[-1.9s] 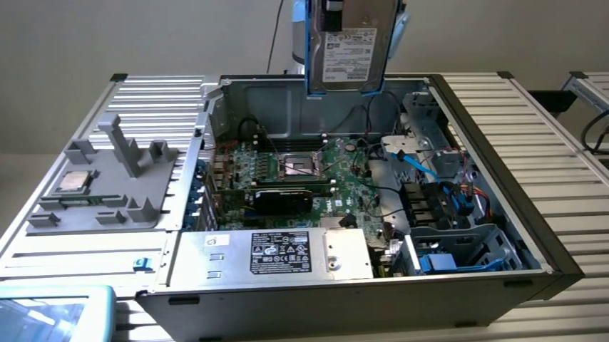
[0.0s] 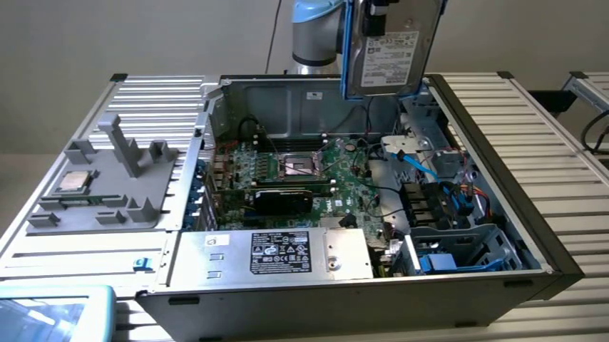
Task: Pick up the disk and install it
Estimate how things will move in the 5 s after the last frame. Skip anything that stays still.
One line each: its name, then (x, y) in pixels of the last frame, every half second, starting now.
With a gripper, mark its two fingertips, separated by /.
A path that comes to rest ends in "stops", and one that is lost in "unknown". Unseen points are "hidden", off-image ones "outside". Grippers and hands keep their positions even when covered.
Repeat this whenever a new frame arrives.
hard disk in blue caddy: (391, 38) (394, 42) (398, 46) (401, 50) (404, 54) (409, 60) (413, 66) (418, 71) (424, 78) (431, 85) (439, 91)
gripper: (366, 24)/(371, 34) (368, 27)/(373, 38) (371, 31)/(376, 42) (374, 36)/(379, 47) (376, 40)/(382, 52) (379, 44)/(385, 57) (382, 49)/(389, 62) (386, 55)/(393, 68) (390, 61)/(398, 75) (395, 68)/(403, 83) (400, 74)/(408, 90)

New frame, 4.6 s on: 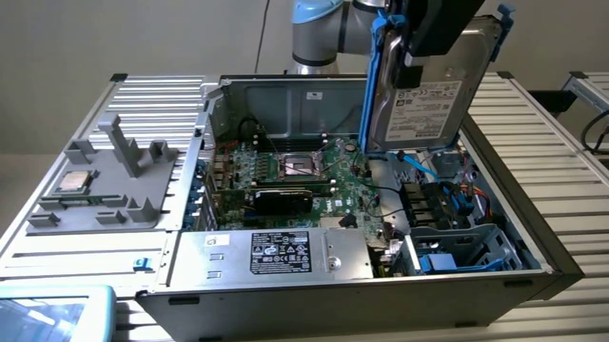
hard disk in blue caddy: (432, 86) (441, 92) (450, 98) (459, 104) (468, 110) (480, 117) (492, 124) (503, 130) (512, 137) (517, 143) (517, 150)
gripper: (396, 69)/(404, 84) (401, 76)/(410, 92) (406, 82)/(416, 100) (414, 87)/(424, 106) (426, 91)/(437, 110) (439, 97)/(451, 117) (450, 105)/(463, 126) (463, 110)/(477, 131) (476, 114)/(491, 136) (479, 121)/(495, 144) (480, 128)/(496, 151)

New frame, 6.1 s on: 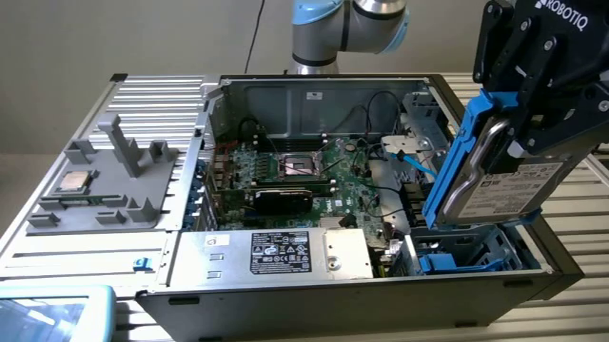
hard disk in blue caddy: (516, 164) (516, 164) (516, 164) (516, 166) (513, 172) (509, 178) (504, 181) stops
gripper: (483, 142)/(499, 166) (483, 142)/(499, 166) (483, 142)/(499, 166) (483, 143)/(498, 167) (483, 150)/(499, 173) (479, 156)/(494, 179) (473, 159)/(488, 182) stops

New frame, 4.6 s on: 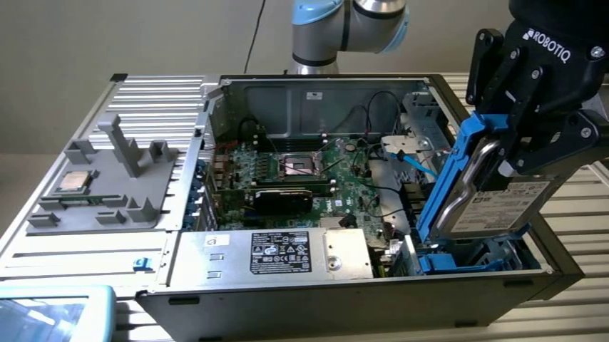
hard disk in blue caddy: (505, 182) (503, 182) (500, 181) (499, 181) (502, 181) (501, 183) (499, 186) (498, 188) (498, 189) stops
gripper: (475, 160)/(491, 183) (475, 161)/(490, 184) (471, 159)/(485, 181) (471, 158)/(485, 180) (473, 158)/(487, 181) (472, 161)/(486, 183) (470, 164)/(483, 187) (473, 166)/(487, 188) (472, 167)/(486, 189) (471, 169)/(485, 191) (469, 172)/(482, 194)

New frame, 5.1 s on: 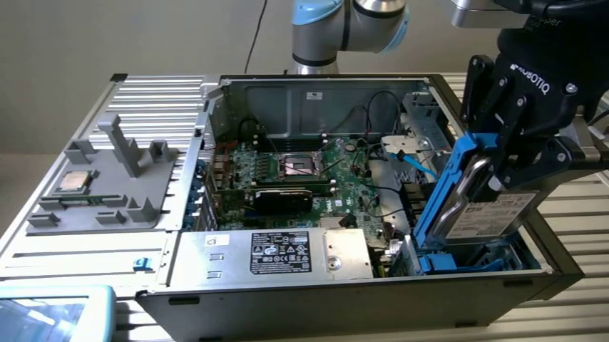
gripper: (469, 173)/(482, 195) (468, 175)/(481, 197) (468, 176)/(480, 198) (466, 178)/(479, 200) (466, 179)/(478, 201) (465, 181)/(477, 203) stops

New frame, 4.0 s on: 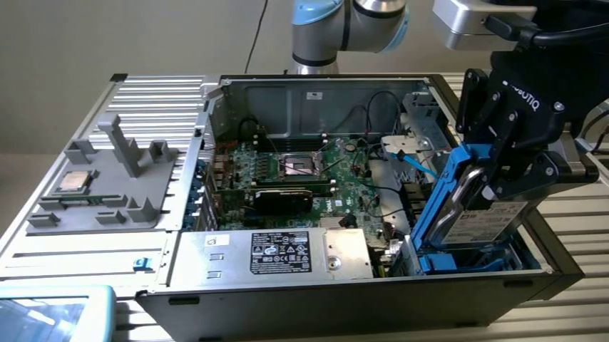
hard disk in blue caddy: (492, 200) (491, 201) (491, 203) (490, 204) (490, 205) (489, 206) (488, 208) (471, 232) (455, 255) stops
gripper: (464, 181)/(476, 203) (463, 182)/(475, 204) (462, 184)/(474, 206) (461, 186)/(473, 208) (460, 188)/(472, 209) (459, 189)/(471, 211) (458, 191)/(470, 213) (457, 190)/(470, 215) (455, 186)/(473, 219) stops

